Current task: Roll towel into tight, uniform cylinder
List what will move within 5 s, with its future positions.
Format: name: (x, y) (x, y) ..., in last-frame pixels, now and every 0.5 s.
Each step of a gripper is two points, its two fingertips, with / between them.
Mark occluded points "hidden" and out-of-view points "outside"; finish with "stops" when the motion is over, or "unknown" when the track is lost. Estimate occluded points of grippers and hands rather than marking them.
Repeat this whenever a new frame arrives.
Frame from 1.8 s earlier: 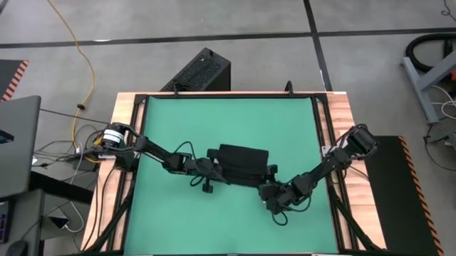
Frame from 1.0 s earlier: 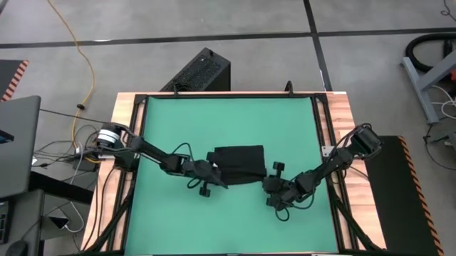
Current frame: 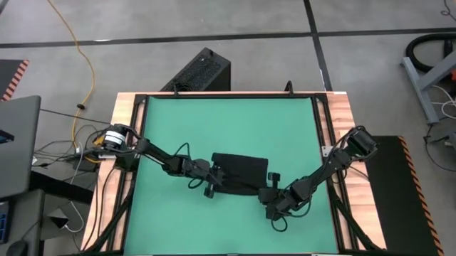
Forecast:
black towel: (239, 174) (239, 175) (238, 176) (235, 175) (233, 173) (231, 172) stops
robot's left gripper: (231, 178)/(231, 178) (229, 181)/(229, 181) (226, 184)/(226, 184) (225, 186)/(225, 186) (223, 188)/(223, 188) (222, 190)/(222, 190) (219, 192)/(219, 192) (216, 194)/(216, 194) (225, 188)/(225, 188) stops
robot's right gripper: (261, 196)/(261, 196) (259, 196)/(259, 196) (257, 194)/(257, 194) (257, 181)/(257, 181) (258, 175)/(258, 175) (254, 171)/(254, 171) stops

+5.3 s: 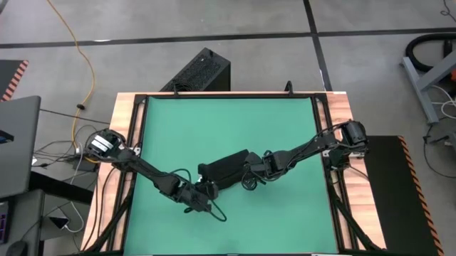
robot's left gripper: (222, 184)/(222, 184) (224, 196)/(224, 196) (223, 186)/(223, 186) (218, 180)/(218, 180) (214, 178)/(214, 178) (213, 178)/(213, 178) (211, 179)/(211, 179) (211, 179)/(211, 179) (209, 180)/(209, 180) (208, 179)/(208, 179) (220, 177)/(220, 177)

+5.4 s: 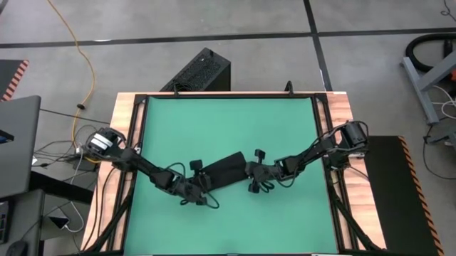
robot's left gripper: (215, 179)/(215, 179) (212, 180)/(212, 180) (211, 180)/(211, 180) (210, 180)/(210, 180) (209, 176)/(209, 176) (208, 173)/(208, 173) (208, 174)/(208, 174) (207, 174)/(207, 174) (207, 174)/(207, 174) (210, 177)/(210, 177) (205, 178)/(205, 178)
robot's right gripper: (244, 172)/(244, 171) (240, 160)/(240, 159) (234, 157)/(234, 157) (241, 159)/(242, 159) (244, 166)/(244, 166) (246, 171)/(246, 171) (244, 168)/(245, 164) (240, 192)/(241, 178) (242, 188)/(242, 176) (245, 180)/(245, 179) (244, 181)/(244, 181)

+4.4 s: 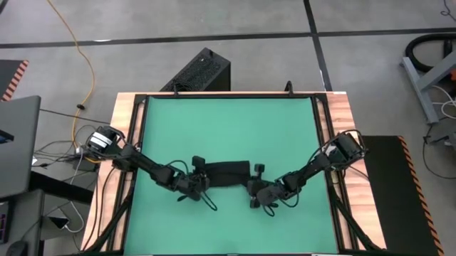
robot's left gripper: (209, 176)/(209, 176) (206, 178)/(206, 178) (205, 178)/(205, 178) (206, 177)/(206, 177) (204, 181)/(204, 181) (204, 185)/(204, 185) (213, 171)/(213, 171) (216, 180)/(216, 180) (215, 189)/(215, 189) (217, 181)/(217, 181) (230, 168)/(230, 168)
robot's right gripper: (245, 181)/(245, 178) (244, 181)/(245, 180) (243, 182)/(243, 181) (245, 186)/(245, 185) (243, 172)/(243, 172) (243, 165)/(243, 165) (243, 167)/(244, 166) (244, 166)/(244, 165) (242, 160)/(243, 160) (246, 170)/(247, 169) (246, 174)/(246, 173)

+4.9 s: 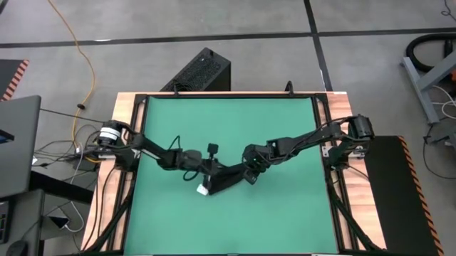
robot's left gripper: (228, 168)/(228, 168) (233, 178)/(233, 178) (229, 188)/(229, 188) (228, 190)/(228, 190) (221, 177)/(221, 177) (220, 180)/(220, 180) (220, 185)/(220, 185) (215, 191)/(215, 191) (210, 190)/(210, 190) (208, 192)/(208, 192) (208, 193)/(208, 193)
robot's right gripper: (246, 174)/(246, 173) (246, 175)/(247, 174) (247, 171)/(247, 171) (247, 169)/(247, 168) (243, 171)/(243, 171) (243, 172)/(244, 172) (243, 173)/(244, 173) (244, 174)/(244, 174) (244, 175)/(244, 174) (241, 172)/(243, 167) (239, 163)/(241, 157)

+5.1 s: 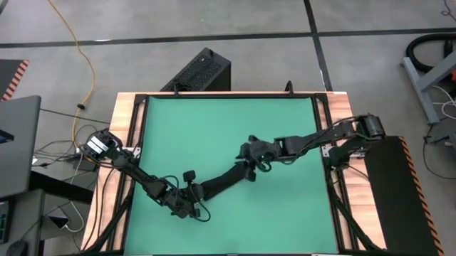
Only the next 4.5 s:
robot's left gripper: (208, 193)/(208, 193) (204, 191)/(204, 191) (202, 189)/(202, 189) (207, 193)/(207, 193) (199, 189)/(199, 189) (201, 176)/(201, 176) (209, 168)/(209, 168) (205, 171)/(205, 171) (206, 176)/(206, 176) (208, 176)/(208, 176)
robot's right gripper: (235, 164)/(236, 159) (230, 176)/(230, 176) (230, 181)/(229, 181) (230, 183)/(230, 182) (231, 183)/(231, 182) (230, 178)/(230, 177) (230, 178)/(230, 178) (229, 179)/(229, 178) (231, 171)/(231, 170) (233, 181)/(233, 180)

